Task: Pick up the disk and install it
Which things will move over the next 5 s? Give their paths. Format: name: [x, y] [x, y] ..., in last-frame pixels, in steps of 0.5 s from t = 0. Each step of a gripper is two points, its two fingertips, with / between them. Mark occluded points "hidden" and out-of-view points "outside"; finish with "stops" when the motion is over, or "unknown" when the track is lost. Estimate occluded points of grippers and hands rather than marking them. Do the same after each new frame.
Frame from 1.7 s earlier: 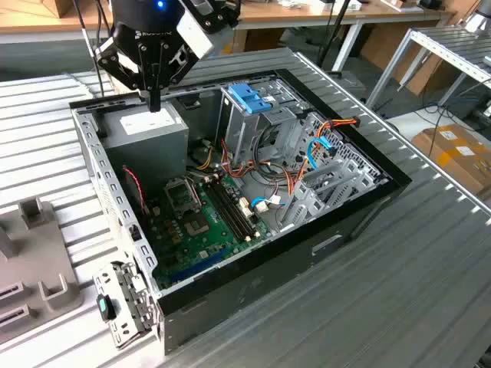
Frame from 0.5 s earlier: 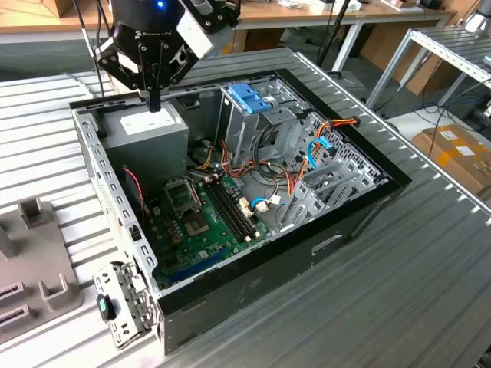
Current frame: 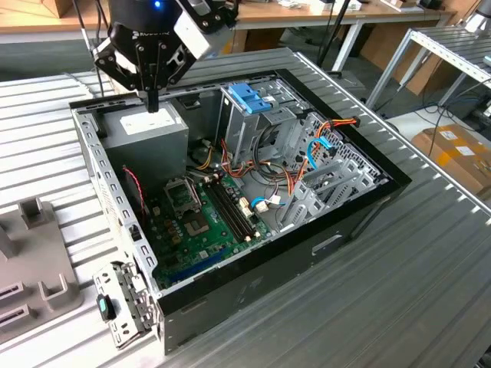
gripper: [156, 110]/[155, 110] [153, 111]/[152, 111] [151, 111]/[150, 111] [149, 111]/[149, 112] [149, 112]/[149, 112] [148, 112]/[148, 112] [147, 112]/[147, 112] [147, 112]/[146, 112] [145, 113]/[144, 113] [141, 113]/[141, 113] [139, 114]/[138, 114]

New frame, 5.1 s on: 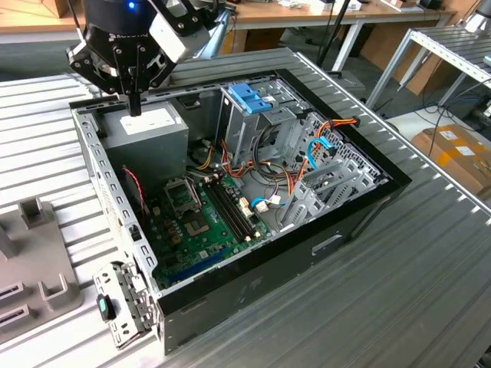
gripper: [139, 114]/[138, 114] [137, 114]/[137, 114] [135, 115]/[135, 115] [133, 115]/[132, 115] [130, 116]/[129, 116] [128, 117]/[127, 117] [125, 117]/[125, 117] [123, 118]/[123, 118] [121, 118]/[121, 118] [118, 119]/[117, 119] [115, 120]/[115, 120]

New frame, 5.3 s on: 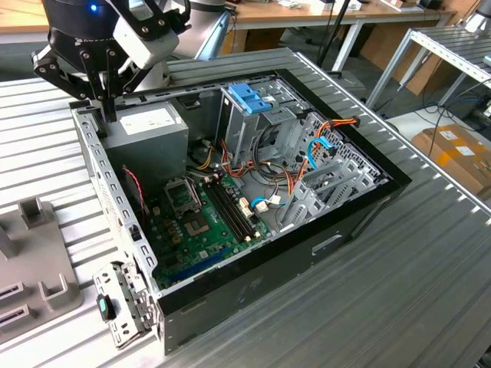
gripper: [114, 120]/[114, 120] [111, 121]/[111, 121] [108, 122]/[107, 122] [105, 123]/[104, 123] [102, 123]/[101, 124] [99, 124]/[99, 124] [97, 125]/[97, 125] [95, 125]/[94, 125] [92, 126]/[91, 126] [88, 127]/[88, 127] [85, 128]/[84, 128]

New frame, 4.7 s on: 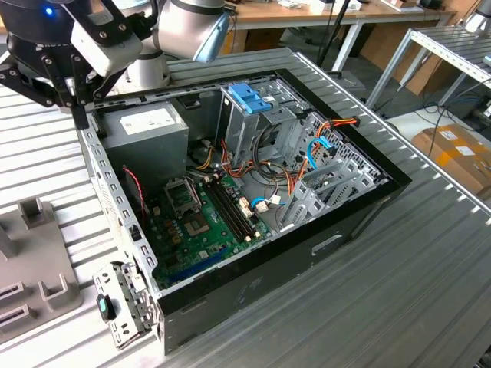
gripper: [87, 127]/[86, 127] [83, 128]/[83, 128] [79, 129]/[79, 129] [76, 130]/[75, 130] [69, 132]/[69, 132] [61, 134]/[60, 134] [55, 136]/[54, 136] [51, 136]/[51, 137] stops

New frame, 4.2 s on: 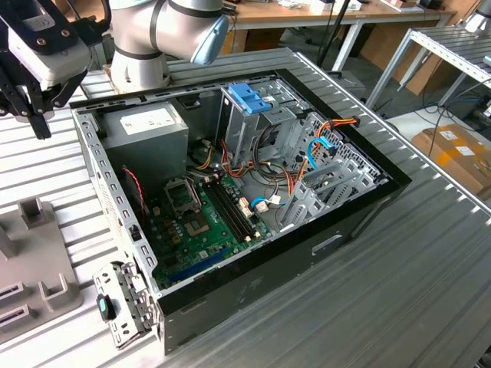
gripper: [50, 137]/[49, 137] [49, 137]/[48, 137] [48, 137]/[47, 138] [47, 138]/[46, 138] [46, 138]/[46, 138] [45, 138]/[45, 138] [44, 139]/[44, 139] [42, 139]/[42, 139] [38, 140]/[38, 140] [33, 142]/[32, 142] [25, 144]/[25, 144]

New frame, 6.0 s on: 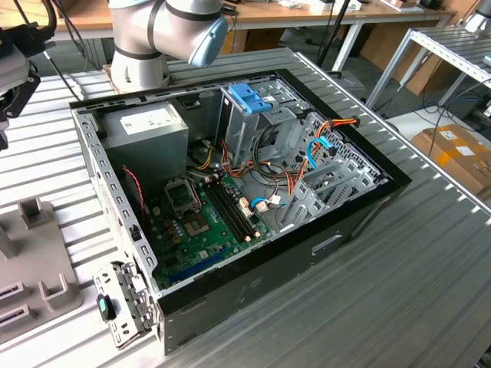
gripper: [7, 149]/[6, 149] [6, 146]/[5, 146] [5, 142]/[4, 142] [3, 137]/[2, 137] outside outside outside outside outside outside outside

